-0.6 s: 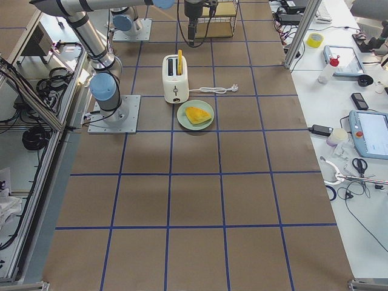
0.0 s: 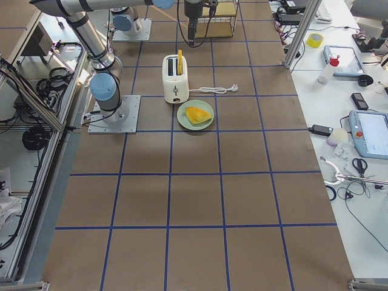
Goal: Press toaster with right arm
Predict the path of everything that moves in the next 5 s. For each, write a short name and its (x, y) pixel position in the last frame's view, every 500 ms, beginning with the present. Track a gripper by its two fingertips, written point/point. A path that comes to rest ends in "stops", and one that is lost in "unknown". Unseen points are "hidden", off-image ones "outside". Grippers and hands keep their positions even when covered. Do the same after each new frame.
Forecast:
black robot gripper: (192, 45)/(192, 42) (192, 45)/(192, 42) (193, 45)/(193, 42) (194, 49)/(195, 46) (196, 54)/(197, 52) (196, 60)/(198, 58) (192, 72)/(194, 72) (187, 84)/(190, 84) (179, 93)/(182, 93) (178, 92)/(180, 92) (176, 91)/(178, 91)

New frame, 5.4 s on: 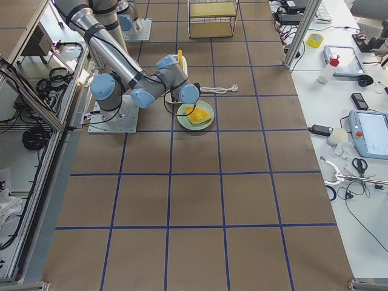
black robot gripper: (175, 90)/(177, 90) (175, 92)/(177, 92) (175, 93)/(177, 93) (175, 94)/(177, 94) (175, 96)/(177, 96) (179, 98)/(181, 98) (182, 99)/(185, 99) (192, 85)/(194, 84) (201, 70)/(202, 68) (205, 58)/(206, 56) (206, 50)/(206, 49)

